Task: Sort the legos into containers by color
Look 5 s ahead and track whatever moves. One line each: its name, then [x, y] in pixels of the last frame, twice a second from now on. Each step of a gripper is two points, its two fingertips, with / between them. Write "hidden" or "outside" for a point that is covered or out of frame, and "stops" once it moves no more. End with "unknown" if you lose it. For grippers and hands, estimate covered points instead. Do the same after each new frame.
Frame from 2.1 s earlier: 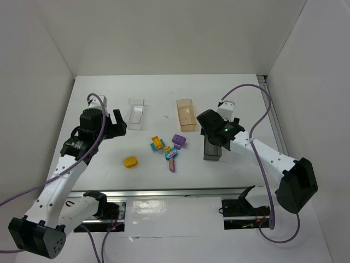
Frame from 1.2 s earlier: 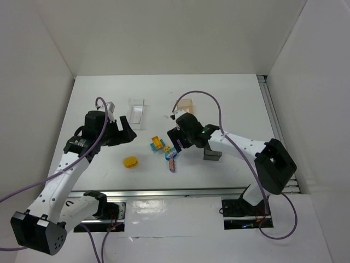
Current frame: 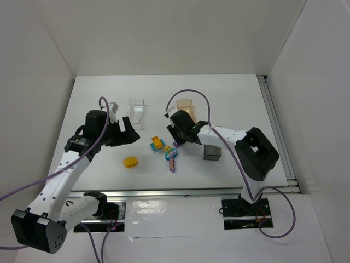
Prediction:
purple rounded lego: hidden [174, 132] [171, 126] [166, 124] [167, 125] [178, 120] [187, 113] [188, 112] [188, 117] stops
small purple lego: [177, 144] [169, 137] [164, 130] [159, 127] [161, 128] [160, 129] [156, 124] [163, 117] [184, 111] stops
robot's left gripper: [122, 139]/[138, 137] [133, 131]/[146, 135] [143, 128]/[154, 139] [153, 125]/[162, 137] [159, 129]/[163, 134] [159, 128]/[163, 132] [152, 118]/[158, 120] [153, 114]/[159, 114] [180, 108]/[185, 108] [172, 103]/[189, 103] [137, 108]/[157, 107]
robot's right gripper: [177, 140]/[182, 136] [173, 127]/[178, 125] [168, 122]/[172, 123] [165, 121]/[168, 123] [166, 122]/[168, 125] [181, 118]/[184, 121] [187, 102]/[192, 104] [182, 109]/[197, 112] [216, 111]/[233, 117] [215, 125]/[231, 129] [170, 165]/[187, 160]

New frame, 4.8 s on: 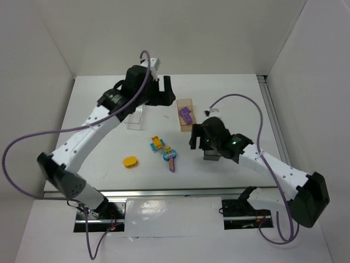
purple lego with orange pattern: [172, 165] hidden hidden [183, 112] [184, 109] hidden hidden hidden hidden [184, 108] [184, 108]
yellow oval lego: [130, 162] [130, 162] [130, 162] [130, 162] [130, 162] [130, 162] [130, 162] [131, 161] [130, 140] [133, 117] [135, 109]
robot's left gripper: [154, 96]/[173, 97] [131, 124]/[149, 122] [130, 126]/[149, 124] [123, 126]/[141, 122] [118, 129]/[137, 125] [118, 148]/[136, 141] [122, 162]/[138, 154] [124, 165]/[137, 158] [125, 148]/[136, 141] [123, 113]/[137, 105] [117, 114]/[134, 106]
robot's right gripper: [190, 143]/[206, 142] [169, 169]/[182, 166] [167, 160]/[172, 159] [189, 121]/[194, 121] [181, 102]/[192, 103] [177, 118]/[192, 117] [176, 124]/[194, 123] [176, 125]/[194, 124] [178, 124]/[196, 124] [187, 121]/[205, 122] [161, 139]/[177, 133]

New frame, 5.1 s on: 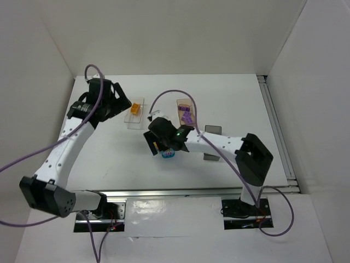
long yellow lego: [157, 142] hidden hidden [170, 128] [178, 137] [180, 135] [181, 123] [156, 112] [133, 109] [133, 115] [133, 117]
long teal lego: hidden hidden [157, 142] [166, 131] hidden hidden [170, 135] [124, 124] [103, 124] [122, 120] [138, 117]
small teal lego: hidden hidden [155, 144] [165, 133] hidden hidden [171, 135] [125, 125] [105, 125] [123, 122] [140, 121]
robot's left gripper: [113, 113]/[129, 104] [114, 116]/[130, 107] [121, 118]/[137, 114] [159, 134]/[172, 144] [164, 132]/[174, 142] [171, 137]/[172, 139] [167, 135]/[169, 137] [119, 119]/[122, 119] [97, 121]/[100, 119] [109, 118]/[112, 117] [140, 118]/[141, 117]
robot's right gripper: [154, 148]/[168, 140] [155, 145]/[165, 140] [157, 142]/[163, 139] [173, 132]/[178, 131] [174, 138]/[178, 138] [175, 138]/[178, 138] [185, 125]/[189, 126] [153, 114]/[158, 114] [131, 110]/[139, 110] [147, 124]/[157, 123] [149, 132]/[162, 126]

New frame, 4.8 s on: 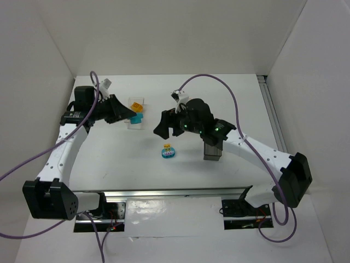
long teal lego: [135, 117] [143, 118] [143, 117] [146, 117] [166, 129] [188, 135] [204, 134] [209, 137] hidden hidden hidden
small teal lego: [137, 121] [145, 121] [146, 120] [158, 128] hidden hidden [209, 144] [213, 148] hidden [214, 150] [214, 150]
robot's left gripper: [131, 116]/[133, 115] [143, 116]/[144, 115] [143, 115]/[144, 115] [143, 117]/[145, 117] [159, 126]/[161, 125] [185, 133]/[187, 133] [196, 133]/[199, 133] [202, 133]/[216, 134] [161, 124]/[173, 123] [123, 138]/[136, 132] [121, 138]/[133, 132]
robot's right gripper: [154, 130]/[167, 125] [144, 131]/[158, 126] [144, 122]/[150, 121] [153, 130]/[159, 129] [196, 132]/[203, 132] [214, 137]/[222, 139] [222, 129]/[236, 133] [230, 121]/[245, 127] [195, 134]/[210, 134] [159, 146]/[174, 141] [163, 146]/[174, 143]

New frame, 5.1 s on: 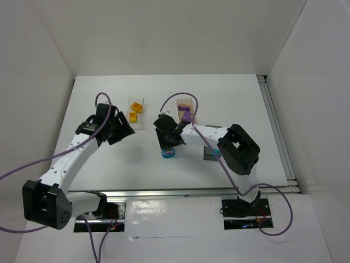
small yellow lego with face: [167, 146] [166, 143] hidden hidden [184, 111] [216, 101] [228, 99] [191, 104] [140, 110] [139, 115] [139, 115]
teal oval printed lego: [168, 153] [167, 149] [165, 143] [164, 142] [171, 147] [198, 146] [210, 146] [208, 145] [208, 145] hidden [208, 145]
robot's left gripper: [121, 139]/[133, 132] [138, 146]/[150, 141] [156, 145]/[166, 144] [158, 143]/[163, 142] [162, 148]/[167, 147] [202, 139]/[207, 140] [202, 140]/[217, 143] [126, 116]/[144, 111] [105, 129]/[122, 120] stops
robot's right gripper: [163, 147]/[172, 144] [162, 141]/[169, 140] [157, 136]/[164, 135] [158, 133]/[164, 133] [179, 110]/[185, 111] [227, 92]/[233, 95] [239, 95]/[245, 98] [178, 110]/[184, 110] [133, 103]/[139, 102] [135, 111]/[148, 109] [199, 107]/[219, 111]

